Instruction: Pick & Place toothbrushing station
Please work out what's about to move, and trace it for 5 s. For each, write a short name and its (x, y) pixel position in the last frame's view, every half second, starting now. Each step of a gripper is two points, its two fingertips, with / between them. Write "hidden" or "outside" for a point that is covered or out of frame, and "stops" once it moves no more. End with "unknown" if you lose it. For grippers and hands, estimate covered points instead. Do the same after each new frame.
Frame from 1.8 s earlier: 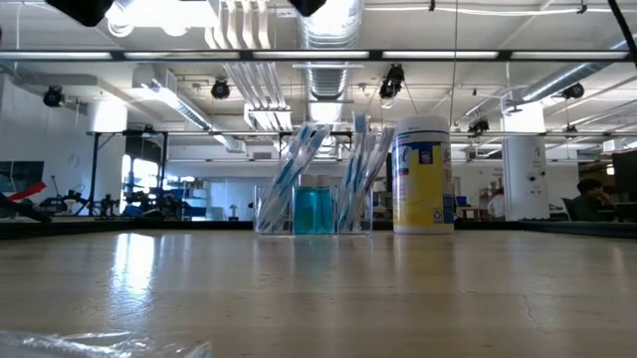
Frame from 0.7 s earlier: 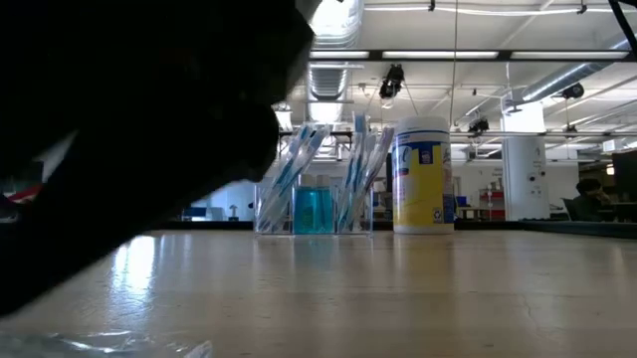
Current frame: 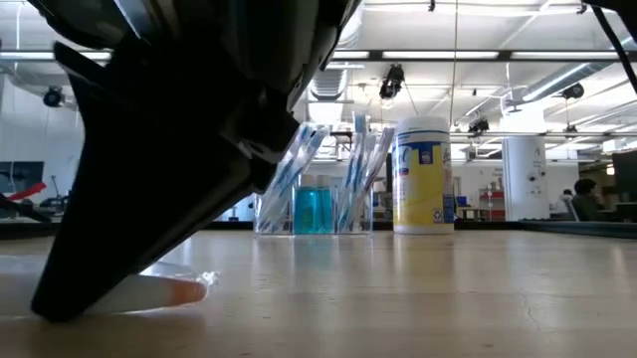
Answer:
orange and white wrapped toothbrush: (30, 289) hidden hidden (448, 2) (447, 2) (435, 3) (387, 3) (353, 3) (346, 4) (346, 4) (314, 10)
robot's left gripper: outside outside outside outside (211, 26)/(211, 26) (248, 14)/(247, 12) (283, 22)/(277, 8) (317, 5)/outside outside outside outside
robot's right gripper: (76, 329)/(83, 326) outside outside (399, 31)/(399, 32) (454, 1)/(452, 3) (436, 16)/(435, 18) (393, 8)/(391, 10) (353, 27)/(352, 28) (354, 32)/(353, 33) (355, 32)/(354, 34) (369, 24)/(365, 34)

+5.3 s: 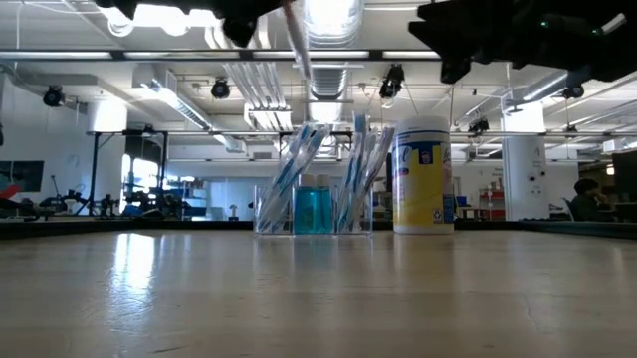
orange and white wrapped toothbrush: (290, 14) (211, 30) (179, 48) (206, 58) (232, 68) (259, 78) (275, 134) (280, 169) stops
robot's left gripper: outside (216, 7)/(214, 4) (182, 30)/(181, 28) (174, 32)/(172, 30) (188, 13)/(188, 11) (263, 67)/(264, 65) (288, 137)/(288, 136) (289, 174)/(290, 173) (287, 177)/(290, 177) (281, 151)/(285, 148) (242, 68)/(234, 60)
robot's right gripper: (414, 13)/(406, 26) (465, 35)/(464, 36) (485, 52)/(485, 52) (495, 55)/(494, 55) stops

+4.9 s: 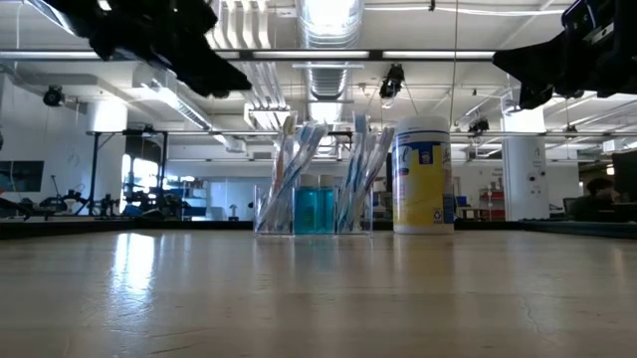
robot's left gripper: (252, 88)/(247, 81) (205, 53)/(204, 53) (187, 63)/(187, 63) (179, 76)/(178, 76) (179, 78)/(178, 77) (180, 79)/(179, 78) (175, 84)/(175, 84) (179, 96)/(177, 95) stops
robot's right gripper: (492, 59)/(492, 59) (489, 64)/(489, 65) (487, 69)/(487, 70) (482, 84)/(482, 85) (481, 84)/(481, 84) (482, 61)/(482, 62) (498, 60)/(498, 60) (492, 87)/(491, 87) stops

